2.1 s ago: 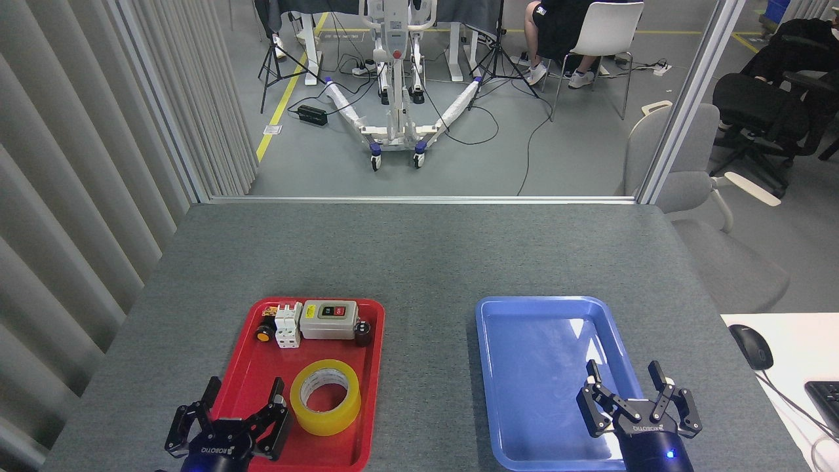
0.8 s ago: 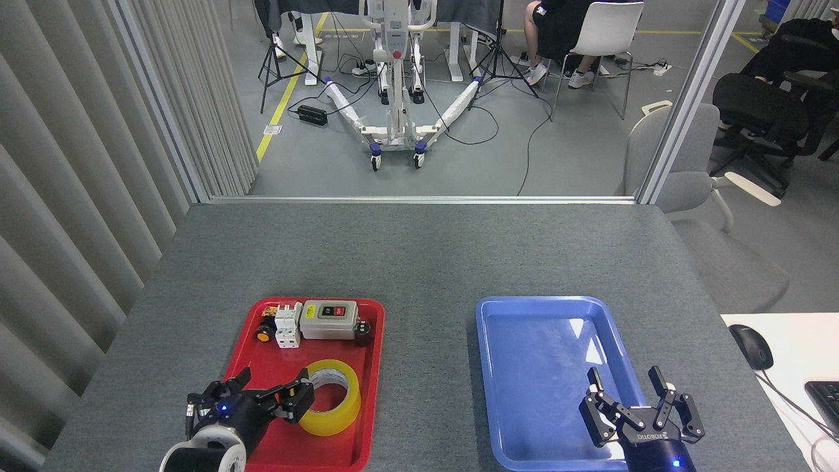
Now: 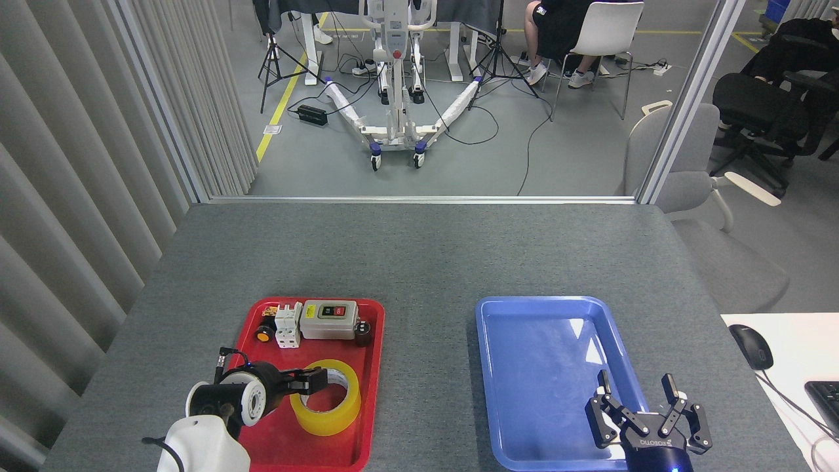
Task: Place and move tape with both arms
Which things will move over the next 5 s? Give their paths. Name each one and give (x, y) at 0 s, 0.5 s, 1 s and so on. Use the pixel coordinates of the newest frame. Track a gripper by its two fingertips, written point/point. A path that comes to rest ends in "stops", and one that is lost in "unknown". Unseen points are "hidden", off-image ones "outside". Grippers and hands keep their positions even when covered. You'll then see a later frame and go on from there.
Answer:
yellow tape roll: (325, 397) (325, 397) (325, 397) (325, 397) (324, 397) (319, 393) (311, 386) (328, 377) (366, 367) (412, 366) (428, 373)
robot's left gripper: (269, 370)/(319, 369) (282, 372)/(331, 371) (281, 377)/(329, 376) (264, 391)/(313, 390) (283, 390)/(310, 392) (281, 381)/(304, 383) (285, 374)/(293, 374) (307, 371)/(307, 371) (347, 362)/(347, 362) (405, 371)/(405, 371) (423, 383)/(423, 383)
robot's right gripper: (661, 375)/(602, 373) (645, 371)/(585, 371) (642, 372)/(582, 375) (637, 373)/(577, 372) (637, 369)/(575, 371) (635, 370)/(574, 372) (628, 354)/(567, 358) (629, 352)/(568, 356) (615, 335)/(563, 337) (578, 360)/(558, 378) (540, 364)/(531, 392)

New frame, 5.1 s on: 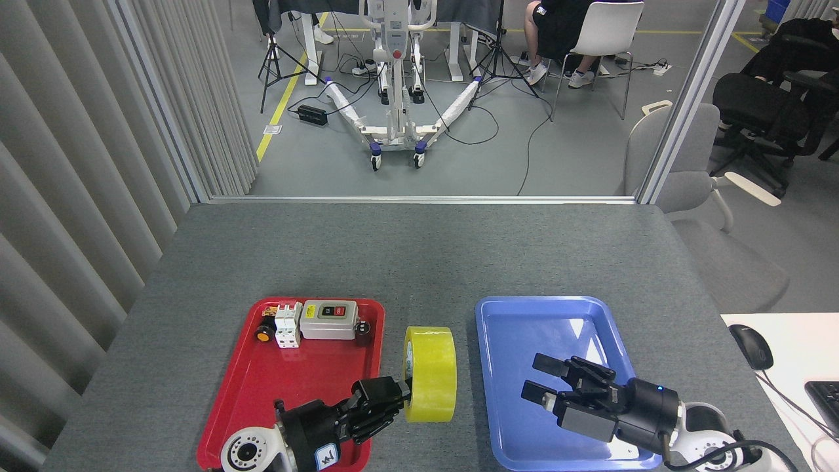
yellow tape roll: (430, 374) (427, 375) (427, 375) (427, 378) (424, 382) (412, 384) (448, 359) (540, 313) (571, 321) (566, 360) (558, 363)
robot's left gripper: (422, 384)/(422, 384) (420, 384)/(420, 384) (420, 384)/(420, 384) (420, 385)/(420, 385) (410, 400)/(418, 382) (389, 398)/(397, 384) (363, 383)/(370, 365) (223, 313)/(270, 310) (252, 331)/(307, 334) (256, 334)/(311, 338) (256, 343)/(310, 346)
robot's right gripper: (534, 359)/(525, 387) (473, 350)/(460, 380) (427, 343)/(417, 364) (413, 347)/(406, 362) (414, 348)/(407, 362) (413, 351)/(406, 365) (455, 323)/(449, 333) (577, 293)/(567, 292) (596, 320)/(589, 319) (587, 375)/(581, 373) (579, 375)/(572, 372)

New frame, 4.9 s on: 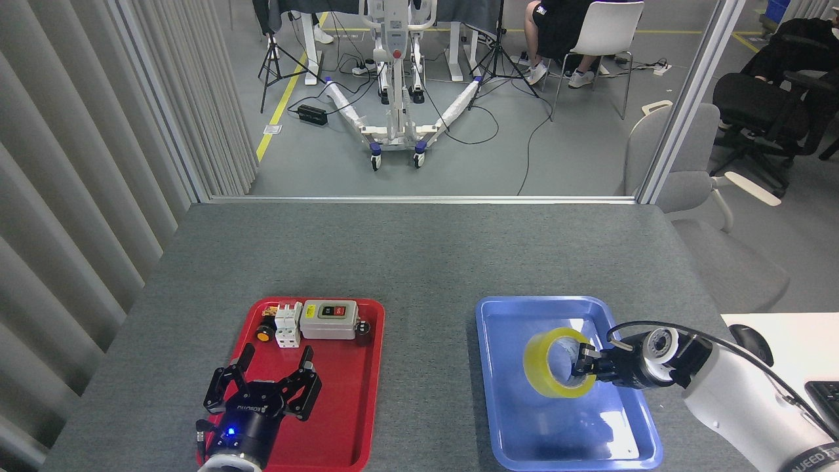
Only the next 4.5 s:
robot's left gripper: (258, 341)/(311, 345) (253, 340)/(307, 344) (248, 334)/(302, 339) (245, 336)/(299, 340) (247, 334)/(300, 338) (243, 332)/(296, 334) (242, 333)/(295, 336) (239, 334)/(293, 337) stops
robot's right gripper: (582, 375)/(575, 372) (580, 377)/(571, 373) (584, 374)/(561, 366) (594, 359)/(565, 351) (620, 309)/(584, 308) (674, 279)/(619, 283) (688, 357)/(626, 358) (673, 371)/(613, 371) (667, 373)/(607, 371) (665, 375)/(605, 372)

